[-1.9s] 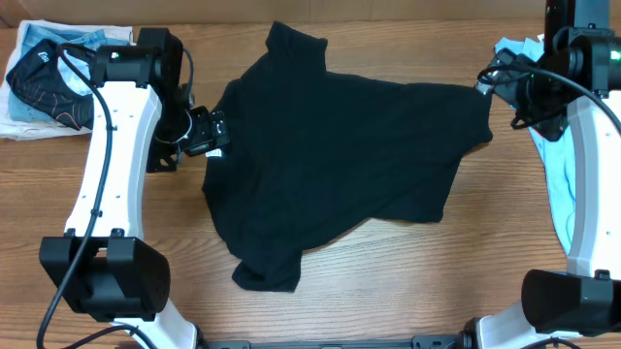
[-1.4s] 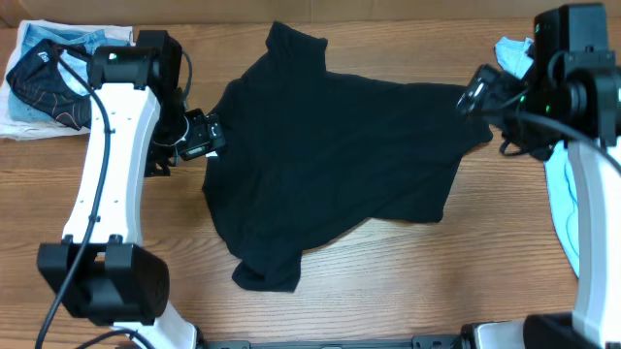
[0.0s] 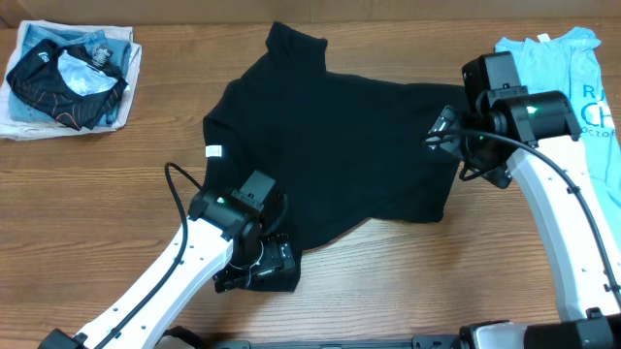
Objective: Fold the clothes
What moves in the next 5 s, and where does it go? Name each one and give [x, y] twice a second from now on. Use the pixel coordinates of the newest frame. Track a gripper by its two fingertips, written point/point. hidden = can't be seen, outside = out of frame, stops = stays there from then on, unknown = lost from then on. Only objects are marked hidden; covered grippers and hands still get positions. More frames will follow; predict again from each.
black t-shirt: [328, 152] [328, 152] [328, 152] [328, 152] [328, 153] [331, 156] [333, 158] [327, 170] [320, 188] [350, 198] [359, 175]
robot's left gripper: [238, 282]/[284, 266] [242, 291]/[284, 274] [245, 290]/[285, 274] [246, 289]/[287, 272] [247, 289]/[287, 273] [265, 286]/[265, 286] [254, 260]/[254, 260] [234, 252]/[234, 252] [227, 229]/[227, 229] [195, 203]/[195, 203] [213, 96]/[213, 96]
robot's right gripper: [437, 142]/[486, 168] [413, 182]/[450, 205] [409, 211]/[440, 235] [410, 214]/[436, 237] [421, 217]/[432, 227] [438, 233]/[438, 233] [465, 204]/[465, 205] [491, 207]/[491, 207] [531, 186]/[531, 186] [556, 166]/[556, 167] [515, 82]/[516, 82]

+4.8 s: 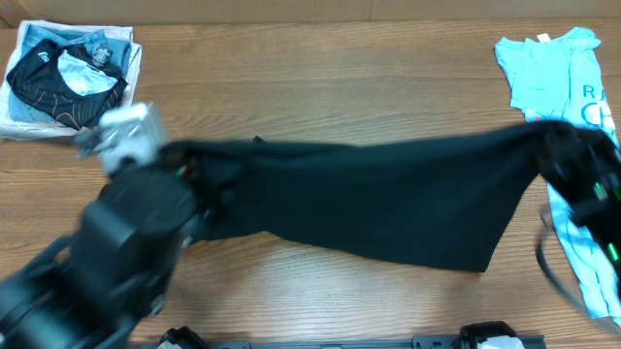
black t-shirt: [364, 193] [353, 147] [343, 139] [338, 145] stops
robot's left gripper: [188, 143]/[188, 143] [222, 28]/[222, 28] [174, 61]/[223, 53] [181, 126]/[238, 119] [166, 174]/[224, 159] [192, 219]/[243, 205] [206, 238]/[254, 223] [209, 237]/[256, 222] [190, 231]/[234, 208] [191, 220]/[229, 197] [216, 220]/[216, 219]
robot's right gripper: [550, 128]/[550, 128] [477, 34]/[477, 34] [434, 39]/[476, 66] [445, 105]/[493, 130] [459, 135]/[505, 163] [465, 160]/[504, 191] [448, 189]/[481, 217] [458, 199]/[478, 217] [456, 207]/[476, 225] [456, 205]/[476, 224] [465, 215]/[465, 215]

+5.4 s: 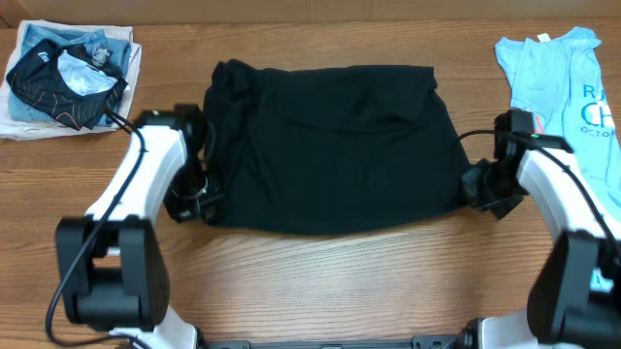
black t-shirt: [330, 150] [324, 146] [322, 145] [322, 145] [324, 145] [333, 147] [339, 151] stops
robot's left gripper: [203, 221]/[203, 221] [191, 169]/[195, 167] [201, 176]/[214, 170] [199, 220]/[236, 205] [221, 233]/[221, 233] [201, 207]/[202, 207] [198, 151]/[231, 137] [227, 198]/[264, 187] [270, 230]/[306, 219] [255, 245]/[289, 230] [269, 235]/[283, 227]
robot's right gripper: [471, 204]/[471, 204] [488, 162]/[488, 162] [488, 144]/[488, 144] [488, 148]/[488, 148] [487, 148]/[488, 149] [511, 134]/[511, 134] [497, 104]/[503, 113] [483, 105]/[508, 134] [487, 110]/[514, 142] [487, 112]/[515, 144] [487, 116]/[514, 147]

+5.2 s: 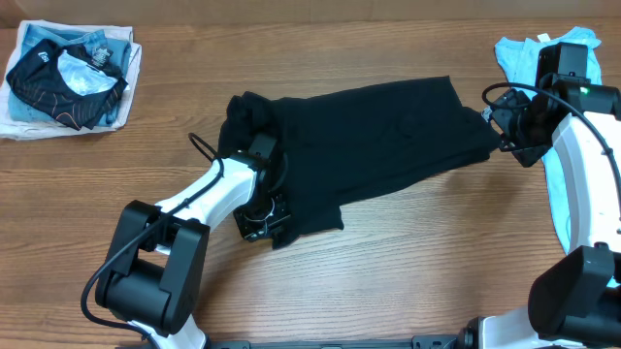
black t-shirt: [343, 151] [340, 159] [332, 168] [332, 168] [332, 168] [332, 168] [332, 167] [352, 158] [373, 160] [377, 164] [353, 146]
robot's left gripper: [275, 234]/[275, 234] [262, 243]/[262, 242] [242, 247]/[243, 247] [242, 247]/[242, 247] [242, 246]/[242, 246] [242, 246]/[242, 246] [242, 242]/[242, 242] [222, 194]/[223, 194] [190, 178]/[190, 178] [196, 13]/[196, 13] outside
robot's right gripper: [487, 120]/[513, 149] [483, 129]/[507, 156] [474, 146]/[494, 168] [474, 155]/[492, 178] [480, 152]/[497, 175] [479, 166]/[489, 179] [484, 174]/[484, 174] [525, 131]/[526, 131] [594, 111]/[594, 111] outside outside

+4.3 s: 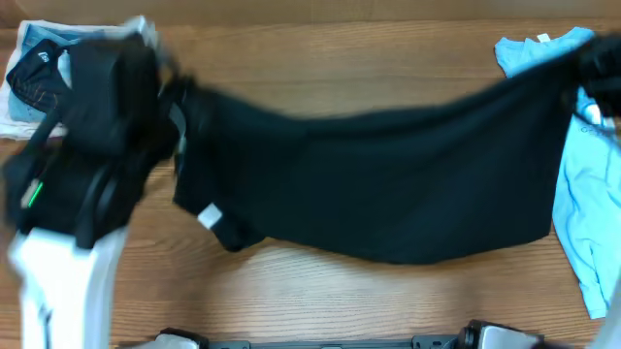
black t-shirt: [386, 171] [363, 153] [339, 136] [315, 118] [321, 135] [323, 140] stops
robot's left gripper: [193, 87]/[193, 87] outside [148, 77]/[149, 76] [198, 175]/[198, 175] [229, 244]/[230, 244] [213, 245]/[224, 243] [194, 250]/[242, 240] [193, 272]/[242, 263] [218, 272]/[218, 272] [220, 267]/[241, 259] [207, 281]/[245, 264]
robot's right gripper: [583, 39]/[583, 39] outside [510, 53]/[510, 53] [482, 137]/[483, 138] [473, 190]/[473, 190] [480, 173]/[497, 186] [470, 161]/[510, 191] [470, 160]/[510, 191] [470, 158]/[510, 188] [460, 170]/[498, 200] [459, 168]/[496, 199]

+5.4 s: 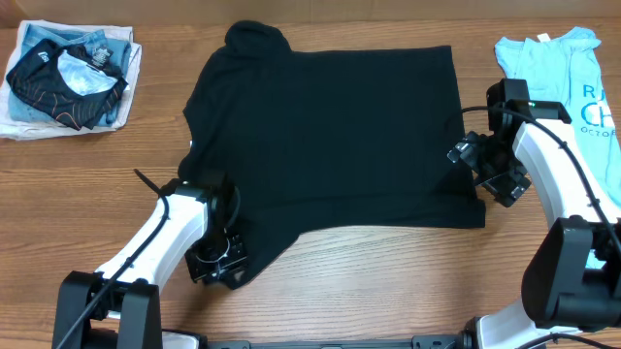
black t-shirt: [325, 142] [325, 142] [327, 138] [328, 133] [328, 130] [327, 128] [326, 125] [325, 122] [324, 117] stops
robot's left gripper: [224, 282]/[234, 278] [242, 275]/[242, 275] [249, 215]/[249, 215] [219, 168]/[220, 167] [207, 154]/[209, 153] [206, 155]/[208, 154] [207, 156]/[207, 156] [201, 145]/[201, 144] [193, 135]/[194, 134] [197, 144]/[199, 142] [173, 153]/[211, 128]
robot's right gripper: [459, 168]/[496, 198] [459, 166]/[496, 197] [458, 163]/[495, 193] [451, 171]/[486, 201] [446, 178]/[479, 209] [449, 189]/[471, 213] [456, 201]/[457, 202] [457, 171]/[457, 171] [460, 145]/[460, 146] [440, 119]/[443, 124] [435, 119]/[458, 149]

